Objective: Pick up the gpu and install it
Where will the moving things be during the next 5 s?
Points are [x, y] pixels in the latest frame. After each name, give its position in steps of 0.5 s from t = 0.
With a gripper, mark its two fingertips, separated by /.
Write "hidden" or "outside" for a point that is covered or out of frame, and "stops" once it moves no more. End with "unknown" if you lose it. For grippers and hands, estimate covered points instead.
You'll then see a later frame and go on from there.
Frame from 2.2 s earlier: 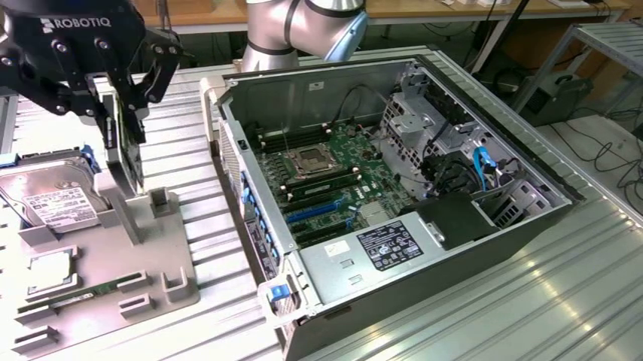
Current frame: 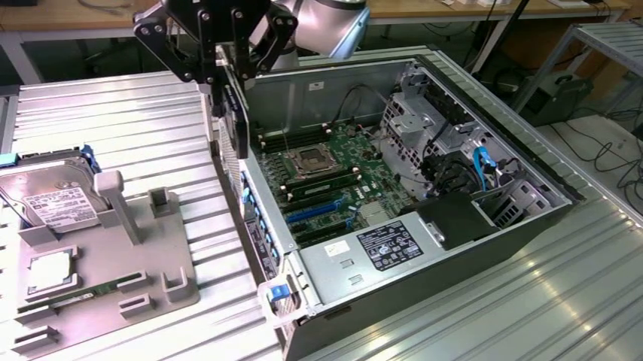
graphics card with black fan: [233, 107] [241, 105] [250, 104] [262, 102] [274, 99] [284, 97] [294, 96] [302, 94] [310, 93] [318, 91] [327, 90]
gripper: [238, 110]/[221, 112] [246, 108]/[229, 111] [255, 107]/[237, 110] [263, 106]/[246, 108] [276, 104]/[260, 106] [286, 102]/[270, 104] [294, 101]/[278, 103] [302, 99]/[286, 102] [310, 98]/[295, 100] [319, 97]/[304, 99] [328, 95]/[314, 97]

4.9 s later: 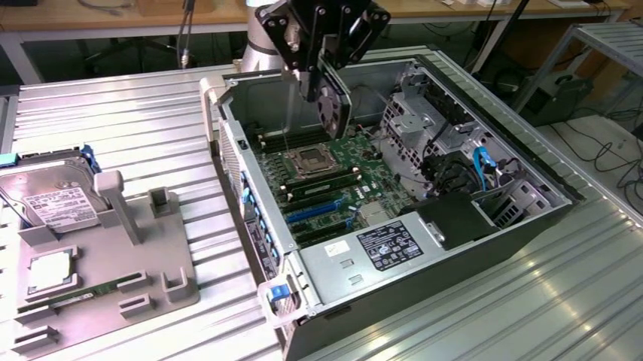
graphics card with black fan: [325, 90] [335, 88] [345, 86] [354, 85] [362, 83] [371, 81] [380, 80] [391, 79] stops
gripper: [326, 96]/[311, 98] [336, 94]/[322, 96] [345, 93]/[331, 95] [353, 91]/[339, 93] [362, 90]/[348, 92] [372, 88]/[359, 90] [382, 87]/[369, 89] [392, 85]/[380, 87] stops

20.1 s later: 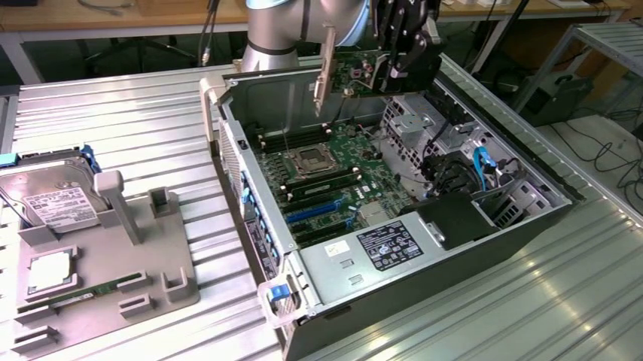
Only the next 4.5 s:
graphics card with black fan: [380, 72] [378, 74] [377, 75] [376, 77] [375, 79] [373, 81] [370, 85] [369, 88] stops
gripper: [383, 80]/[389, 89] [381, 82]/[387, 91] [380, 85]/[386, 93] [379, 86]/[385, 95] [378, 89]/[384, 97] [376, 92]/[382, 101] [373, 98]/[379, 106] [371, 101]/[377, 110] stops

